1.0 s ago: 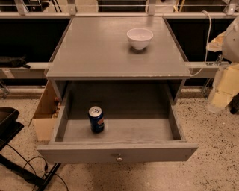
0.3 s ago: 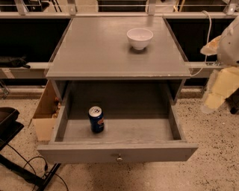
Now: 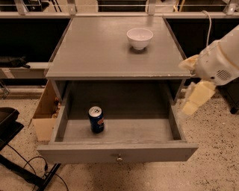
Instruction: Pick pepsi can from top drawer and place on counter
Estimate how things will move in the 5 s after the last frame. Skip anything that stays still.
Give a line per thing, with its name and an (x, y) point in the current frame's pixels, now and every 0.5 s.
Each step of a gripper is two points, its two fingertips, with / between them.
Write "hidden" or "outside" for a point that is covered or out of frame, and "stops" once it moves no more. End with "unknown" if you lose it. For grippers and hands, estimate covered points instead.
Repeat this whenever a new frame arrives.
blue pepsi can: (96, 119) (96, 119) (96, 119) (96, 119) (96, 119) (96, 119) (96, 119) (96, 119) (95, 119) (96, 111) (93, 94)
robot gripper: (179, 66)/(179, 116) (142, 78)/(142, 121) (127, 79)/(126, 122) (121, 81)/(118, 124) (119, 87)/(115, 126) (113, 91)/(108, 130) (105, 95)/(101, 133) (97, 99)/(93, 133) (87, 107)/(85, 129) (87, 98)/(84, 119) (84, 79)/(81, 101)

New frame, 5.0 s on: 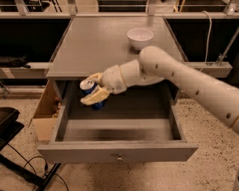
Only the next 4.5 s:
blue pepsi can: (93, 94) (80, 70) (66, 48) (63, 45) (69, 49) (75, 53) stops
robot gripper: (84, 79)/(81, 101) (72, 52)/(67, 76) (60, 28)/(52, 52) (58, 28)/(48, 46) (66, 34)/(55, 50) (72, 37)/(62, 54) (72, 36)/(61, 56) (71, 34)/(60, 58) (76, 30)/(61, 66) (82, 20)/(65, 57)

